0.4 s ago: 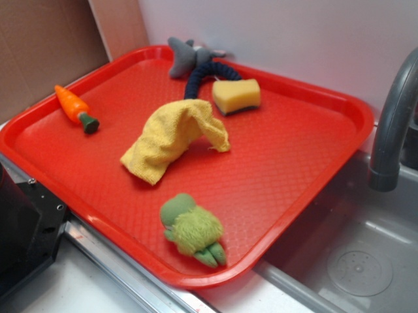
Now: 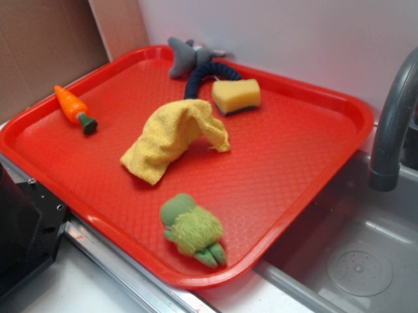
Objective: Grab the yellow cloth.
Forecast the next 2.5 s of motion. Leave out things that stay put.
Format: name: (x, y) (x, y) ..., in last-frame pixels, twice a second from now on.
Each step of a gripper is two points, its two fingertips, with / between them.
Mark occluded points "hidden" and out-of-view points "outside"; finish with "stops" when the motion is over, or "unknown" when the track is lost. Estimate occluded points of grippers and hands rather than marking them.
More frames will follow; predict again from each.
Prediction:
yellow cloth: (172, 136) (172, 136) (172, 138) (172, 141) (116, 91) (60, 40)
robot gripper: outside (124, 70)/(116, 51) (170, 120)/(168, 92) (192, 137)/(192, 122) (131, 77)/(130, 68) (71, 20)/(68, 12)

